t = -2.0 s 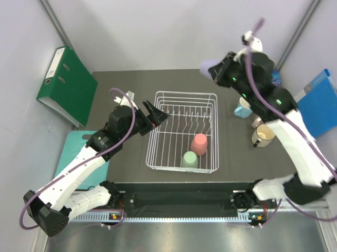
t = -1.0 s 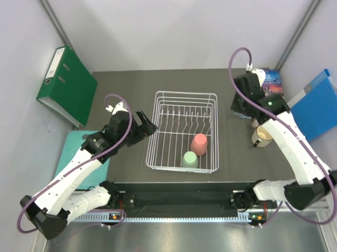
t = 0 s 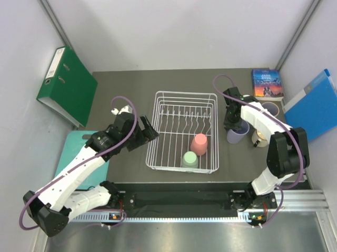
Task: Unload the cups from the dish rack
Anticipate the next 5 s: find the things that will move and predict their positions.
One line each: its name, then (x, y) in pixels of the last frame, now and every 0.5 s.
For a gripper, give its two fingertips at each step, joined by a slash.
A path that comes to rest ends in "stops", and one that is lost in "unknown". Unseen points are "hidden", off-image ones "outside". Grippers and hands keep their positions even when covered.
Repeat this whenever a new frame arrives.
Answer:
pink plastic cup: (199, 144) (199, 144) (199, 144) (199, 144) (199, 144) (199, 144) (197, 133) (184, 114) (191, 123) (198, 133) (197, 130)
robot's left gripper: (142, 143)/(158, 135) (142, 142)/(158, 135) (147, 135)/(166, 131) (177, 134)/(196, 141) (192, 135)/(209, 144) (193, 140)/(207, 146) (190, 128)/(204, 133) (174, 111)/(182, 110) (187, 122)/(188, 120) (195, 133)/(197, 131) (192, 129)/(197, 128)
robot's right gripper: (229, 131)/(230, 131) (225, 117)/(234, 119) (230, 104)/(243, 107) (227, 126)/(239, 127) (226, 131)/(238, 131) (226, 134)/(239, 134) (228, 132)/(241, 132) (225, 125)/(233, 127) (219, 122)/(222, 121) (205, 121)/(207, 120) (201, 117)/(206, 116)

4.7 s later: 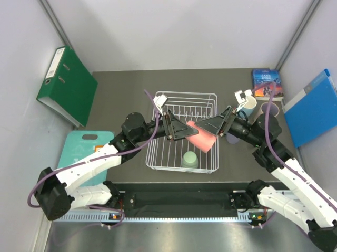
pink plastic cup: (201, 137) (193, 124) (187, 115) (184, 109) (190, 113) (202, 114) (224, 115) (240, 119) (240, 128) stops
robot's left gripper: (196, 134)/(198, 132) (181, 119)/(187, 117) (181, 117)/(187, 114) (175, 109)/(182, 106) (183, 115)/(187, 112) (189, 115)/(192, 111) (162, 117)/(175, 110) (149, 136)/(167, 129) (149, 141)/(167, 135) stops
robot's right gripper: (195, 122)/(198, 122) (205, 117)/(209, 115) (198, 119)/(203, 119) (201, 122)/(207, 121) (192, 120)/(198, 119) (194, 119)/(194, 119) (226, 105)/(226, 106) (232, 115)/(233, 116) (234, 127)/(235, 127) (232, 123)/(233, 124) (229, 101)/(239, 103)

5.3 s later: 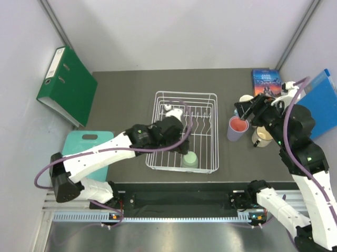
green plastic cup: (190, 160) (190, 160) (190, 160) (190, 153) (188, 129) (191, 122) (196, 123) (199, 124) (212, 121) (235, 114) (241, 119)
robot's left gripper: (168, 142)/(187, 147) (177, 151)/(195, 159) (183, 156)/(198, 163) (186, 143)/(200, 149) (172, 115)/(178, 112) (187, 121)/(188, 117) (192, 123)/(194, 119) (195, 124)/(196, 120) (180, 120)/(188, 114) (164, 138)/(178, 129) (160, 144)/(176, 136)
robot's right gripper: (235, 103)/(250, 106) (229, 113)/(243, 116) (229, 117)/(243, 119) (233, 118)/(247, 120) (221, 122)/(232, 122) (217, 123)/(222, 121) (210, 123)/(213, 121) (198, 130)/(199, 130) (220, 115)/(220, 115) (228, 109)/(229, 110) (234, 124)/(235, 124)

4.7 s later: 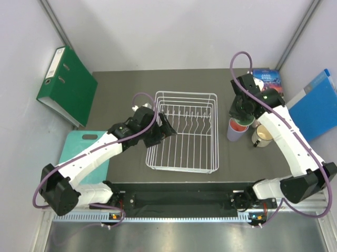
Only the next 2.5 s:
green plastic cup: (242, 117) (241, 121) (239, 126) stops
robot's left gripper: (160, 142)/(176, 133) (161, 146)/(177, 139) (162, 144)/(178, 138) (158, 142)/(175, 137) (141, 134)/(160, 133) (134, 132)/(154, 130)
robot's right gripper: (234, 116)/(235, 117) (233, 125)/(234, 126) (230, 120)/(235, 121) (232, 102)/(251, 108) (218, 124)/(239, 123) (193, 119)/(216, 112)

